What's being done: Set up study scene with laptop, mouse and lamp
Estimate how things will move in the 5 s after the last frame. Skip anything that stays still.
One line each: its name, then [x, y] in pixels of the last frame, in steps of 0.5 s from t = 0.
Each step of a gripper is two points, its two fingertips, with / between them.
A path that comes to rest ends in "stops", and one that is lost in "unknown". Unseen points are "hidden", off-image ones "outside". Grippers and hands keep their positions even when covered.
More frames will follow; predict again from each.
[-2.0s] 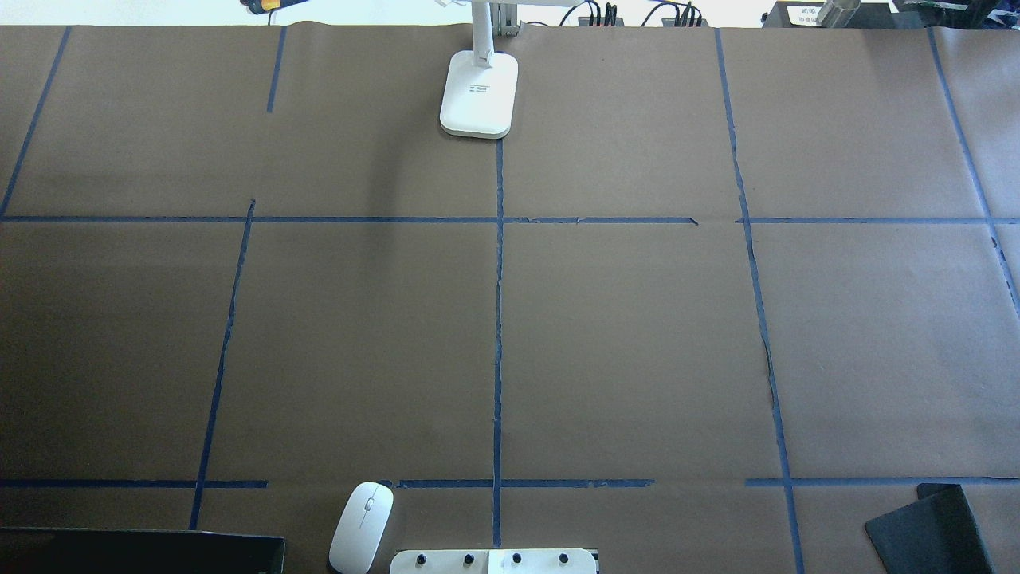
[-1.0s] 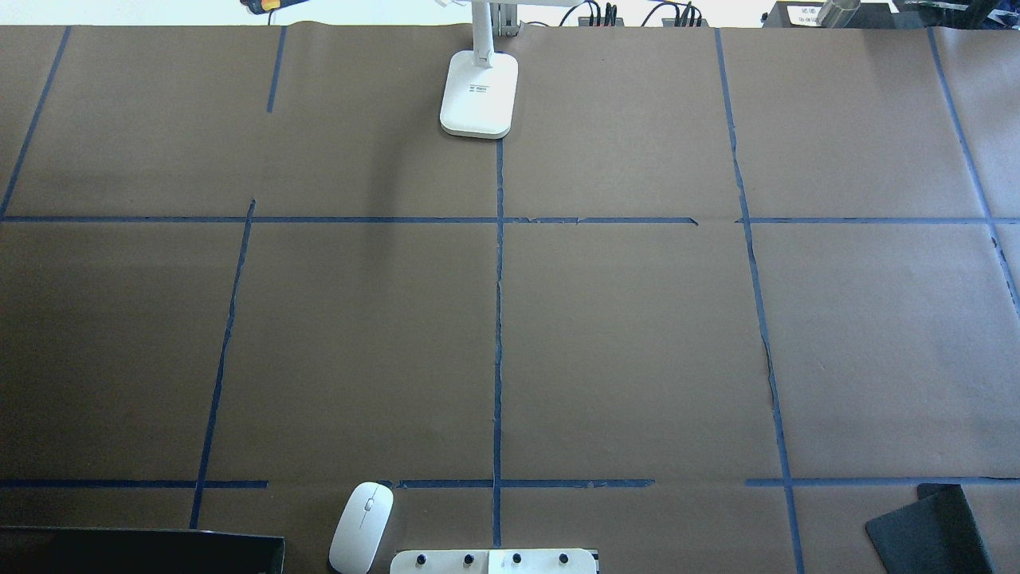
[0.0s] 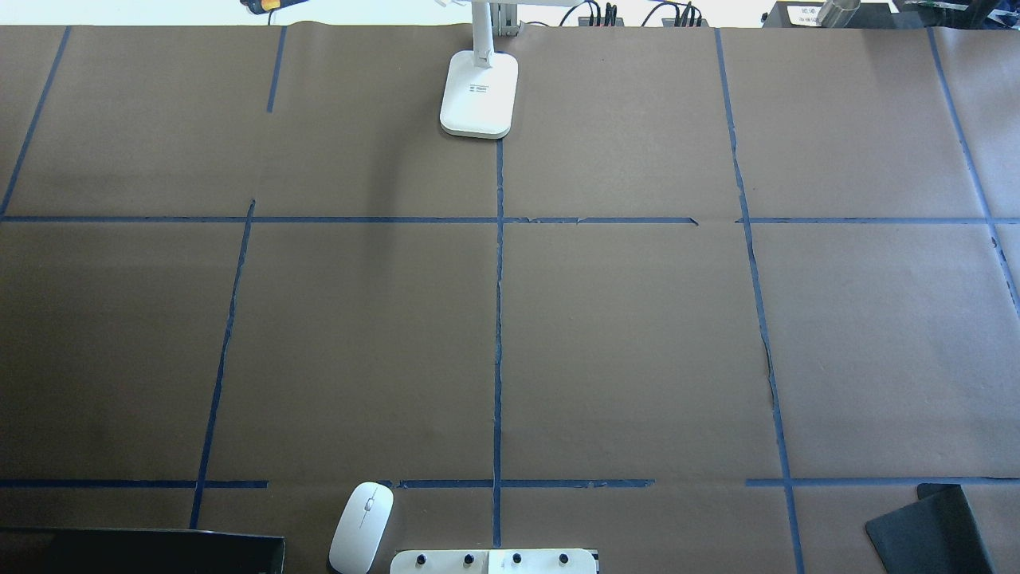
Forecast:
grey open laptop: [143, 555] [143, 555] [143, 555] [143, 555] [143, 555] [143, 555] [143, 555] [145, 553] [152, 543] [159, 528] [185, 484]
robot's left gripper: outside outside [40, 290]/[49, 359] [93, 381]/[83, 460] [103, 434]/[79, 521] [94, 471]/[62, 562] [95, 487]/[65, 572] [101, 503]/[83, 557] [100, 522]/[98, 527] [96, 485]/[94, 490] [124, 397]/[122, 402]

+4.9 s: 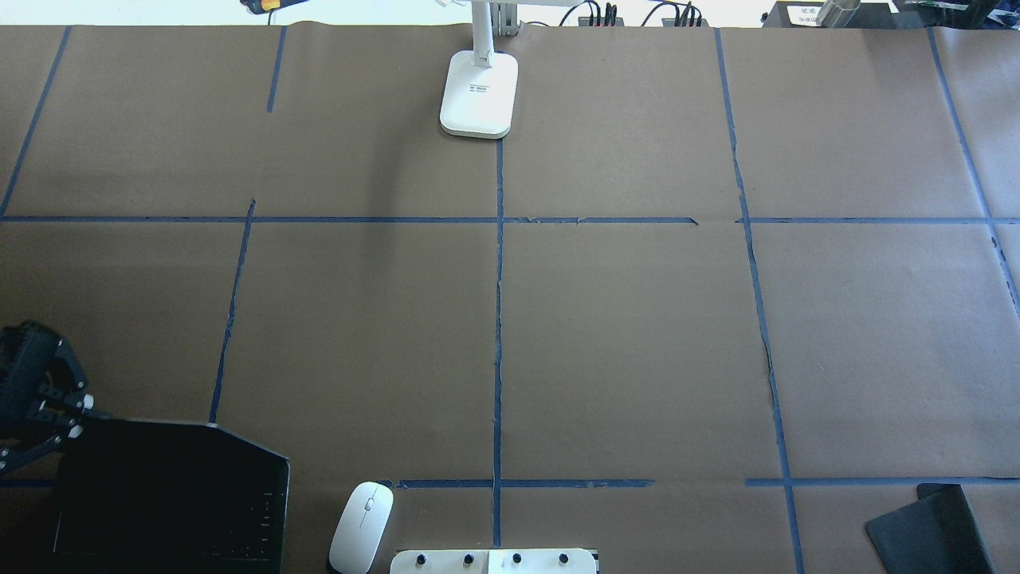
grey open laptop: [166, 507] [235, 424] [307, 333] [349, 281] [391, 230] [409, 199] [411, 188] stops
robot's left gripper: [107, 425]/[104, 430] [190, 326]/[189, 330] [290, 239]/[290, 243] [370, 168]/[369, 172] [407, 132]/[407, 136] [412, 106]/[412, 110] [410, 91]/[411, 117] [375, 87]/[376, 148] [254, 139]/[259, 203] [60, 192]/[100, 235] outside

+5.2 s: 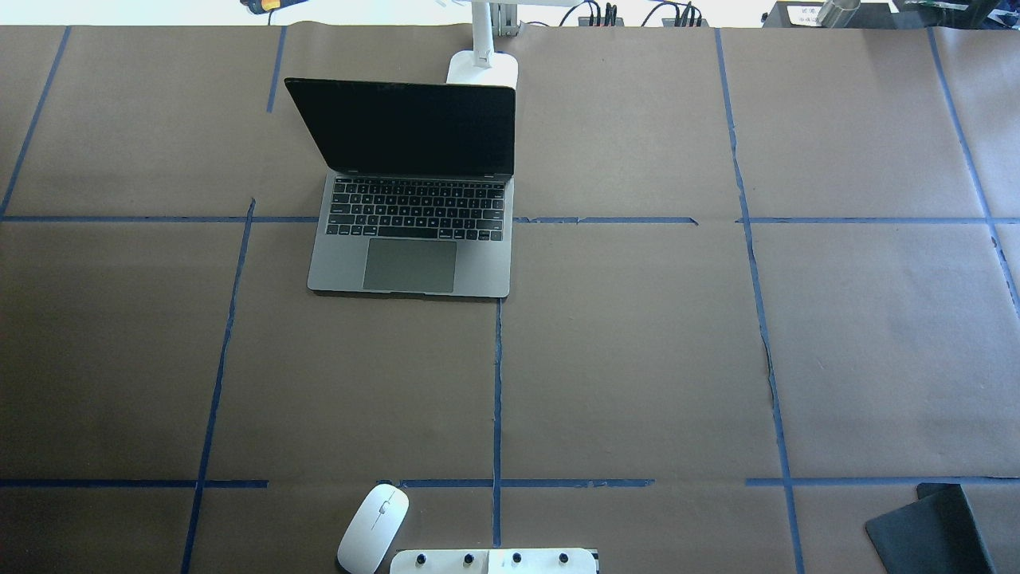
dark mouse pad: [932, 537] [932, 537] [932, 537] [932, 537] [932, 537] [929, 539] [924, 540] [899, 532] [827, 487] [733, 407] [645, 320]
robot's right gripper: outside outside [968, 459]/outside [942, 502]/[998, 494] [947, 525]/[992, 516] [944, 534]/[979, 525] [949, 530]/[965, 527] [937, 517]/[938, 517] [860, 457]/[861, 457] [768, 378]/[768, 378] [674, 290]/[674, 291]

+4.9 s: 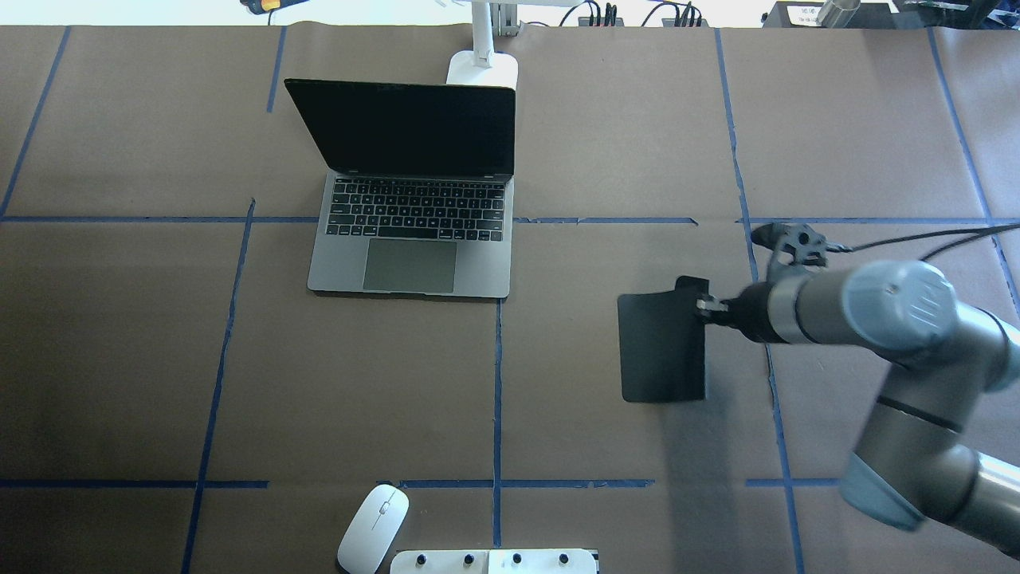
dark mouse pad: [665, 343] [595, 264] [583, 246] stops
robot's left gripper: outside outside outside outside outside outside/[9, 246] [87, 273]/[141, 300] [223, 357]/[280, 386] [306, 444]/[363, 475] [331, 485]/[385, 517] [335, 503]/[388, 538]
robot's right gripper: [698, 316]/[699, 316] [631, 241]/[632, 241] [618, 221]/[619, 221] [606, 216]/[615, 219] [632, 205]/[677, 213] [748, 227]/[810, 217] [945, 263]/[1006, 236] outside outside stops

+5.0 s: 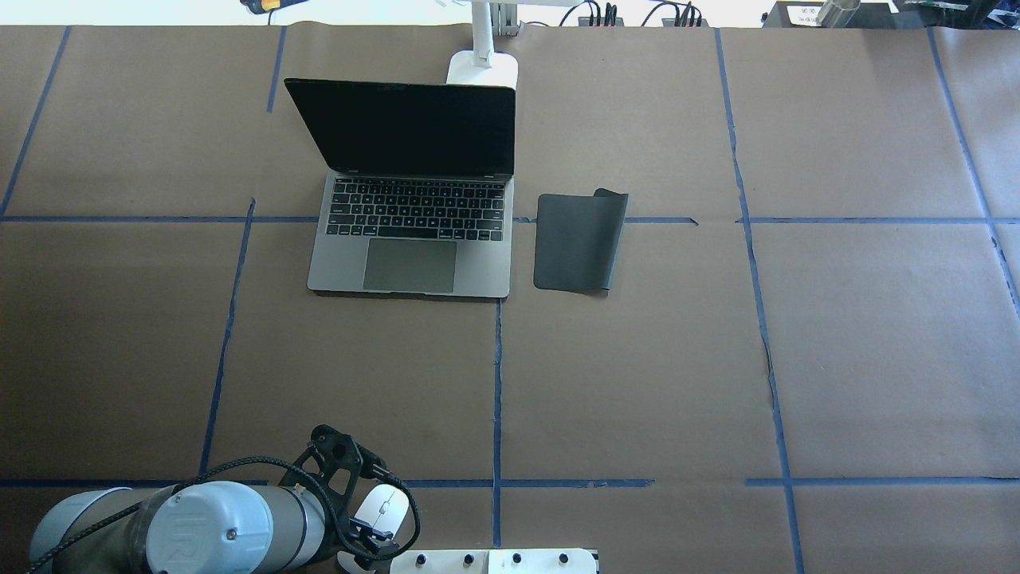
white computer mouse: [373, 529] [373, 528] [373, 525] [375, 510] [378, 487] [406, 418] [471, 354] [537, 290] [603, 226] [587, 215] [572, 209]
robot's left gripper: [335, 504]/[388, 539] [341, 513]/[392, 548] [349, 513]/[390, 540] [362, 504]/[385, 519] [370, 485]/[386, 494] [397, 420]/[413, 427] [467, 319]/[484, 323] [564, 244]/[582, 245] [612, 216]/[629, 216] [578, 199]/[612, 199] [529, 190]/[585, 190]

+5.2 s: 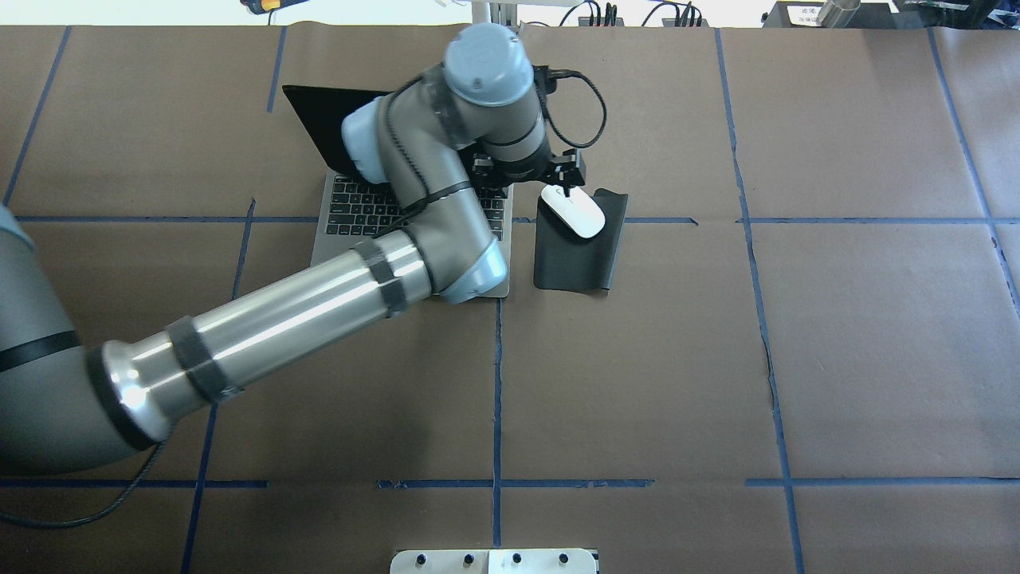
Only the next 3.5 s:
robot's left gripper: [506, 196]/[562, 194] [429, 229]/[488, 231] [308, 255]/[368, 276] [104, 236]/[163, 271] outside outside outside outside

